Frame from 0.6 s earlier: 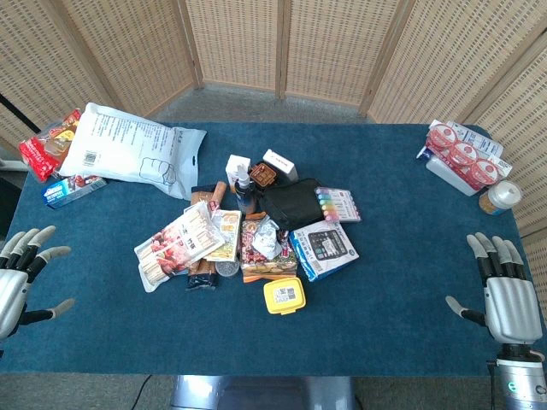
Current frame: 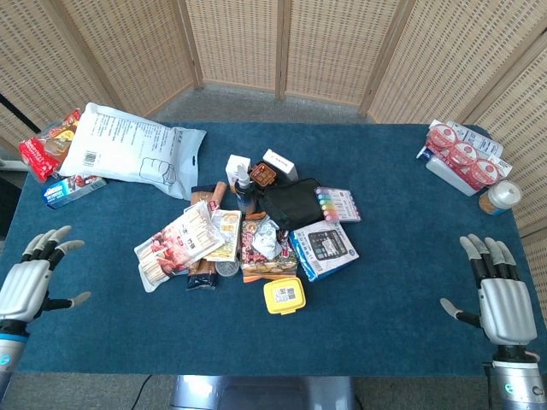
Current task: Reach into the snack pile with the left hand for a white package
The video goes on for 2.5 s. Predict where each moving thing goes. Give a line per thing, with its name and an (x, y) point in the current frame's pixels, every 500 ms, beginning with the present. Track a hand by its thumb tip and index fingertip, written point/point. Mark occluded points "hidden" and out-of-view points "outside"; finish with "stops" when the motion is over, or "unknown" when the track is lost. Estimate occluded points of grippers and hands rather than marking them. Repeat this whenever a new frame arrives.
white bamboo skewer package: (179, 244) (179, 244) (179, 244) (179, 244) (177, 240) (165, 222)
left robot hand: (90, 294)/(84, 243) (132, 278)/(123, 225) (169, 271)/(161, 220) (187, 269)/(178, 222) (182, 259)/(177, 224) (172, 243)/(158, 207)

